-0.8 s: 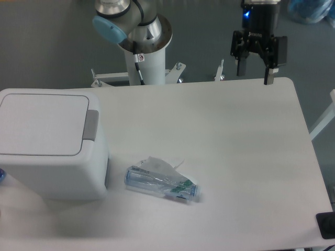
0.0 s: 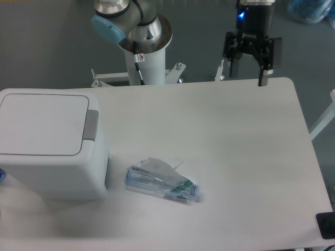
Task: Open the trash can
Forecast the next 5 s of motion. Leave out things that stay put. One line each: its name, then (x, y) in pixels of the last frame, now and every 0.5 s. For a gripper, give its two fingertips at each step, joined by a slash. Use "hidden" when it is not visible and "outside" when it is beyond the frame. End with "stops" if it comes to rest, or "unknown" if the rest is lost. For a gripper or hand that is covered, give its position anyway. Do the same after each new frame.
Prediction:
white trash can lid: (42, 124) (42, 124) (42, 124) (42, 124) (42, 124) (42, 124) (42, 124) (42, 124) (42, 124) (29, 119) (16, 114)
gripper: (266, 83)/(240, 75) (235, 93)/(202, 85) (195, 103)/(158, 94) (158, 118)/(120, 107) (137, 130)/(99, 118) (133, 136)/(94, 124) (128, 138)/(91, 126) (128, 139)/(91, 126) (129, 139)/(92, 127) (129, 140)/(92, 128) (130, 141)/(93, 129)

